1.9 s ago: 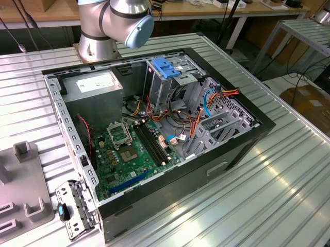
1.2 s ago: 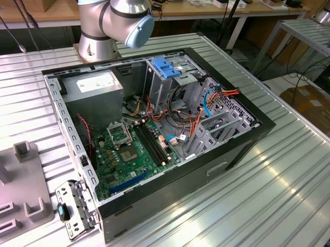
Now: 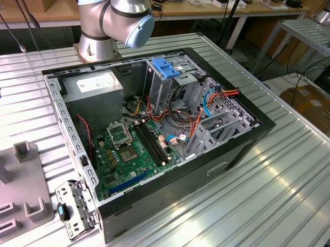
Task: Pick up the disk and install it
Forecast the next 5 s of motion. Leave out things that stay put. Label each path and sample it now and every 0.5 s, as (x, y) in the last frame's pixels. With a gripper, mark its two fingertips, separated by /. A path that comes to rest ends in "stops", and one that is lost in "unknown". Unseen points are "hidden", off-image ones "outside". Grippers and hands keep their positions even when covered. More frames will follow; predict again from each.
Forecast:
hard disk in blue caddy: (1, 93) (1, 91) (2, 88) (3, 86) (4, 84) (5, 81) (6, 78) (8, 74) (9, 71) (9, 70) (10, 67)

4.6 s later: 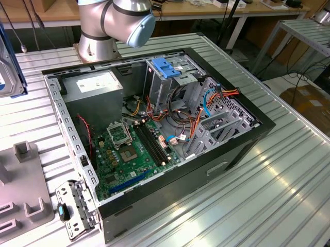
hard disk in blue caddy: (9, 69) (10, 67) (11, 65) (12, 63) (13, 61) (14, 59) (15, 58) (17, 57) (19, 57) (20, 56) (22, 56)

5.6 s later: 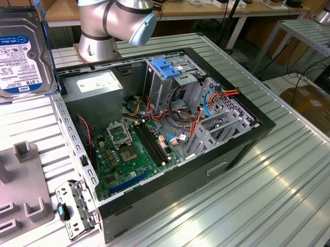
hard disk in blue caddy: (24, 56) (26, 55) (28, 55) (30, 55) (31, 55) (33, 55) (35, 55) (38, 55) (41, 54) (43, 54) (45, 54)
gripper: outside outside outside outside outside outside/(2, 48) (3, 37)/(5, 48) (6, 37)/(8, 48) (9, 37)/(12, 48) (12, 37)/(15, 47) (15, 37)/(18, 47)

